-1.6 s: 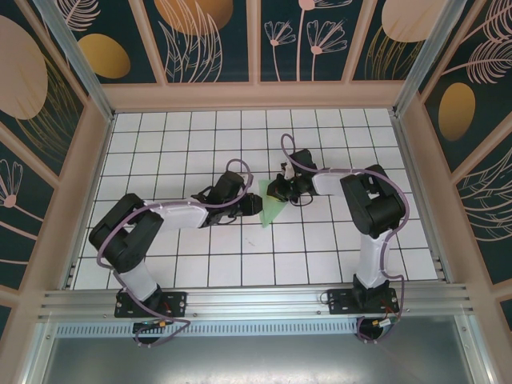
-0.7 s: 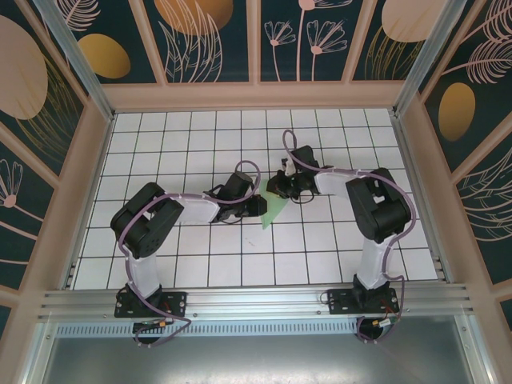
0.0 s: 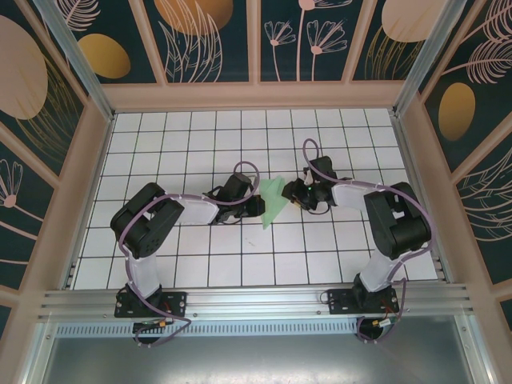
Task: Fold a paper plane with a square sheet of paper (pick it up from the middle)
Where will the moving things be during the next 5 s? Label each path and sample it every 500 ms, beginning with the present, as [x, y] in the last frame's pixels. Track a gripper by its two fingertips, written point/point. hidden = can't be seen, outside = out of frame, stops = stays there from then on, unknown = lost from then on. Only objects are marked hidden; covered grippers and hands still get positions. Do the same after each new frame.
light green folded paper: [273, 198] [273, 198] [273, 198] [272, 198] [271, 198] [271, 198] [273, 193] [274, 190] [274, 190] [272, 187] [272, 195]
robot's left gripper: [262, 208]/[264, 208] [262, 208]/[264, 208] [260, 208]/[263, 208] [261, 209]/[263, 209] [261, 209]/[263, 209] [260, 210]/[263, 210] [250, 201]/[260, 202] [258, 210]/[276, 218] [262, 211]/[268, 214] [266, 210]/[267, 211] [265, 216]/[266, 216]
robot's right gripper: [284, 195]/[292, 201] [282, 194]/[291, 200] [282, 194]/[290, 200] [281, 193]/[288, 198] [271, 189]/[278, 194] [271, 191]/[273, 192] [275, 183]/[276, 183] [276, 182]/[277, 182] [275, 180]/[277, 181] [278, 171]/[282, 175] [298, 164]/[307, 170]

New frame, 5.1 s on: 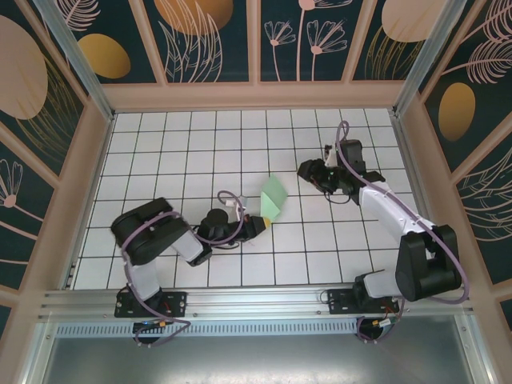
light green folded paper: [273, 198] [269, 206] [266, 210] [264, 212] [262, 213] [259, 214] [258, 215] [258, 215] [258, 215] [262, 209] [262, 207]
robot's left gripper: [269, 223]/[269, 222] [260, 228]/[263, 224] [243, 221]/[253, 214] [246, 214]/[258, 211] [249, 214]/[255, 213] [246, 216]/[251, 215] [243, 218]/[249, 216] [242, 213]/[251, 212] [246, 213]/[253, 212] [255, 208]/[256, 208] [248, 202]/[258, 200]
robot's right gripper: [298, 172]/[306, 178] [283, 185]/[289, 190] [269, 197]/[274, 200] [265, 209]/[267, 209] [268, 213]/[269, 213] [263, 221]/[265, 221] [258, 221]/[259, 221] [258, 220]/[259, 220] [257, 219]/[259, 219] [268, 208]/[274, 210] [274, 207]/[281, 210]

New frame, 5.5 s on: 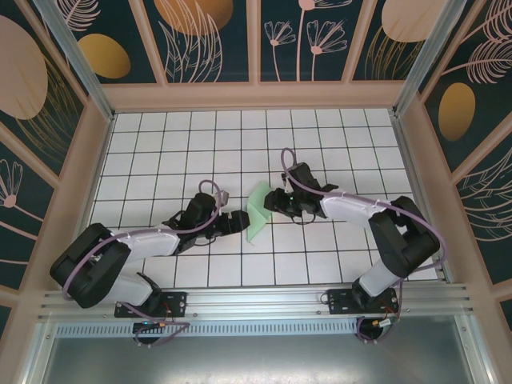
robot's left gripper: [235, 224]/[249, 220] [245, 227]/[256, 223] [251, 223]/[263, 220] [244, 215]/[261, 213] [248, 213]/[265, 211] [254, 212]/[268, 209] [259, 213]/[270, 210] [259, 213]/[265, 211] [258, 210]/[261, 209] [256, 211]/[258, 210] [259, 207]/[261, 206]
robot's right gripper: [266, 205]/[275, 208] [266, 206]/[273, 209] [268, 211]/[271, 212] [270, 212]/[273, 213] [268, 211]/[271, 212] [267, 211]/[270, 213] [268, 212]/[270, 213] [268, 211]/[271, 213] [276, 202]/[279, 204] [271, 210]/[274, 212] [272, 203]/[277, 205]

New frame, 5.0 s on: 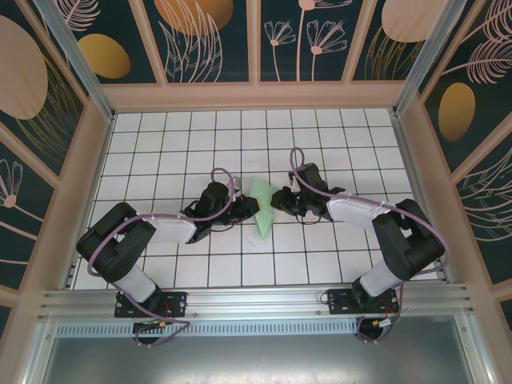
light green folded paper: [264, 206] [266, 205] [272, 205] [269, 207] [261, 208] [260, 202] [259, 208] [257, 216] stops
robot's left gripper: [259, 207]/[261, 206] [261, 205]/[264, 204] [264, 209]/[266, 208] [267, 204]/[268, 203] [251, 209]/[253, 208] [256, 195]/[258, 193] [253, 205]/[257, 203] [238, 215]/[253, 210] [243, 216]/[264, 212] stops
robot's right gripper: [272, 203]/[277, 205] [279, 195]/[283, 197] [277, 200]/[279, 201] [285, 189]/[288, 190] [270, 191]/[273, 192] [273, 198]/[278, 201] [274, 194]/[278, 196] [267, 203]/[269, 205] stops

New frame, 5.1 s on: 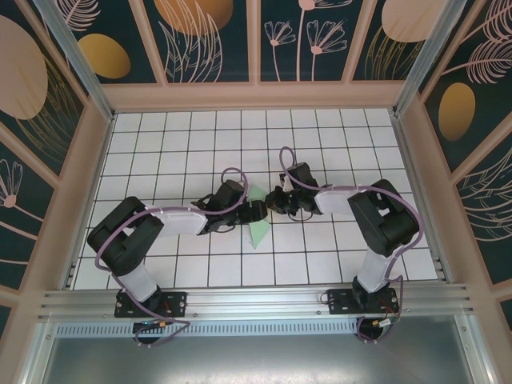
robot's left gripper: [247, 215]/[265, 212] [256, 216]/[269, 213] [262, 218]/[267, 217] [259, 218]/[260, 218] [258, 217]/[259, 216] [254, 215]/[262, 211] [243, 213]/[250, 210] [247, 215]/[247, 214] stops
robot's right gripper: [264, 205]/[266, 206] [267, 206]/[268, 207] [267, 208]/[269, 209] [276, 199]/[278, 201] [262, 222]/[263, 223] [260, 230]/[261, 231] [258, 228]/[260, 229] [254, 220]/[261, 221] [248, 229]/[260, 222] [252, 232]/[263, 225] [254, 228]/[258, 225]

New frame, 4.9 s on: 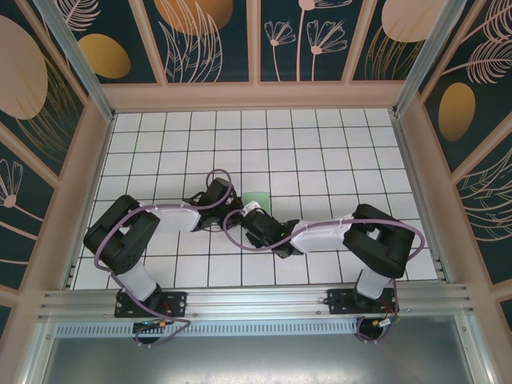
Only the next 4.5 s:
light green folded paper: [256, 215] [258, 216] [269, 215] [275, 215] [275, 215] [276, 215] [278, 215] stops
robot's left gripper: [247, 216]/[248, 216] [241, 214]/[252, 207] [243, 205]/[252, 200] [250, 212]/[261, 207] [257, 206]/[268, 199] [261, 204]/[263, 203] [260, 205]/[261, 205] [258, 205]/[260, 204] [249, 198]/[259, 192] [254, 198]/[262, 194]
robot's right gripper: [254, 228]/[258, 225] [257, 227]/[258, 227] [271, 228]/[271, 228] [274, 226]/[275, 226] [274, 223]/[274, 223] [269, 229]/[271, 228] [261, 223]/[268, 220] [265, 221]/[265, 221] [276, 224]/[276, 224] [277, 216]/[277, 216]

